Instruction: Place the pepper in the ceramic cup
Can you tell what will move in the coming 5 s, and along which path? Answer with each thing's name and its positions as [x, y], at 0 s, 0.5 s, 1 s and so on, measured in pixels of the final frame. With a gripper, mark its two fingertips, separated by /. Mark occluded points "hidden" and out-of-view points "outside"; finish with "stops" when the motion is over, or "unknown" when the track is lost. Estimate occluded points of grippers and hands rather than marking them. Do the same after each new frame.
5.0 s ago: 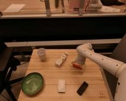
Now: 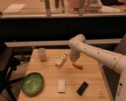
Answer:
robot's right gripper: [73, 63]/[72, 62] [73, 63]/[72, 62] [72, 63]/[71, 62] [73, 62]/[72, 62] [74, 63]/[71, 62] [75, 63]/[72, 62] [75, 64]/[72, 62] [77, 65]/[71, 62] [78, 67]/[70, 61] [79, 68]/[69, 61] [81, 69]/[70, 62]

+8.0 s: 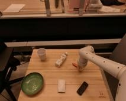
red pepper: [78, 66] [78, 66] [78, 66] [78, 66] [78, 66] [78, 67] [78, 67] [78, 67] [79, 69] [79, 70] [77, 68]
robot's right gripper: [79, 71]/[77, 70] [78, 69]/[77, 68] [80, 69]/[76, 66] [82, 70]/[73, 61] [82, 71]/[73, 61] [83, 72]/[75, 62] [84, 73]/[75, 64] [83, 73]/[77, 66] [81, 71]/[80, 69] [81, 70]/[80, 69] [78, 68]/[77, 67]

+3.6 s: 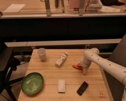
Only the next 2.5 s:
red pepper: [78, 67] [79, 69] [79, 70] [77, 67] [75, 65] [73, 62]
robot's right gripper: [83, 73]/[77, 67] [81, 71]/[80, 69] [80, 69]/[79, 69] [78, 67]/[77, 67] [75, 65]/[75, 64] [73, 62]/[72, 61]

